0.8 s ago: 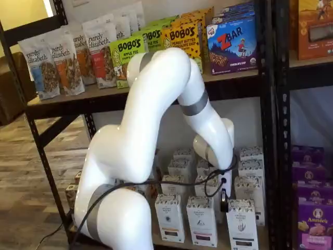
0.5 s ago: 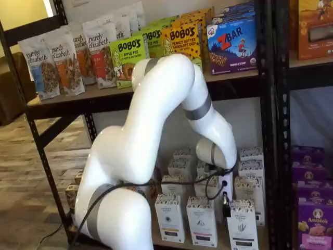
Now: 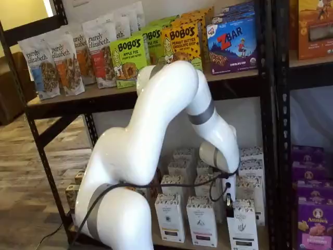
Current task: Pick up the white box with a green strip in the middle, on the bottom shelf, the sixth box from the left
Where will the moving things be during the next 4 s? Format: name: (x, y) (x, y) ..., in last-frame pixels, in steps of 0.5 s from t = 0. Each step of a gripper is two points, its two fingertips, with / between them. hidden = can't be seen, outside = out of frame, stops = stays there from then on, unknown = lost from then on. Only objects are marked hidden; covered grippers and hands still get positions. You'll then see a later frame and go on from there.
white box with green strip: (242, 227) (242, 227) (242, 227) (242, 227) (241, 227) (236, 228) (225, 223) (213, 216) (203, 211)
gripper: (229, 215)/(230, 197) (234, 217)/(235, 200) (236, 218)/(236, 203) (236, 216)/(236, 204) (234, 216)/(234, 206) (230, 218)/(230, 208) (217, 212)/(218, 202) (203, 203)/(204, 192) (190, 198)/(193, 187)

